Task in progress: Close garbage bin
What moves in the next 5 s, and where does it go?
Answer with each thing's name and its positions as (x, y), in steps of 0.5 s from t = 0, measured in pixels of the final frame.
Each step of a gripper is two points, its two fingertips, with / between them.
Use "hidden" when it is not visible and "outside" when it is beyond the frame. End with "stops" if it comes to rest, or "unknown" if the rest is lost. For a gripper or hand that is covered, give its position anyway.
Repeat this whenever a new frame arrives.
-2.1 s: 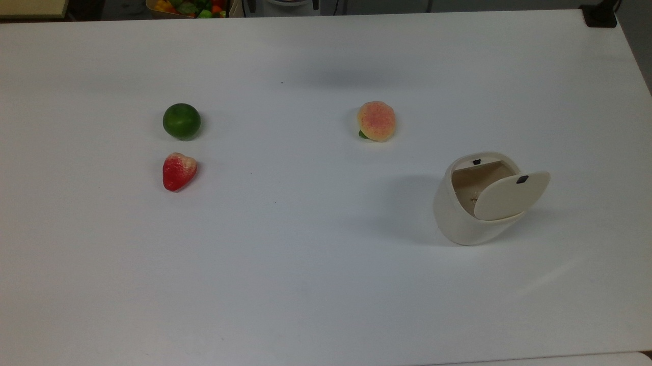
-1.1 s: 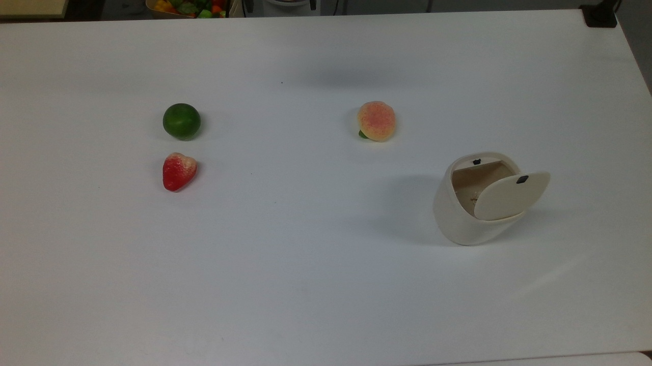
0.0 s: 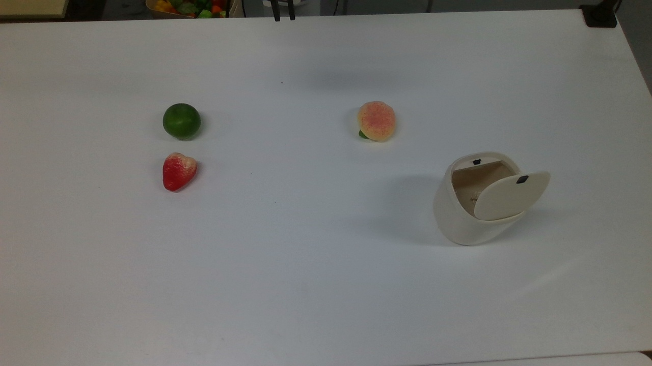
white garbage bin lid: (510, 196) (510, 196) (510, 196) (510, 196) (510, 196) (510, 196) (510, 196) (510, 196) (508, 192) (502, 187) (495, 184)
gripper: (277, 20)/(290, 19) (279, 21)/(290, 20) (305, 38)/(305, 38) (357, 78)/(357, 78) (405, 137)/(406, 137) (478, 169)/(478, 168) (509, 189)/(510, 189) (519, 193)/(520, 193) (518, 185)/(519, 185) (502, 171)/(503, 171) (488, 171)/(489, 171)

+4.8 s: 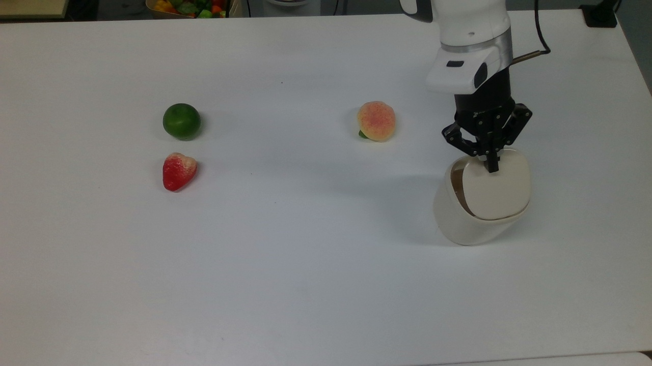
gripper: (493, 170)/(493, 170) (482, 170)/(483, 170) (478, 171)/(478, 171) (478, 171)/(478, 171) (481, 169)/(481, 169) (481, 169)/(481, 169) (477, 151)/(477, 150) (434, 88)/(440, 86) (339, 13)/(391, 8) outside outside

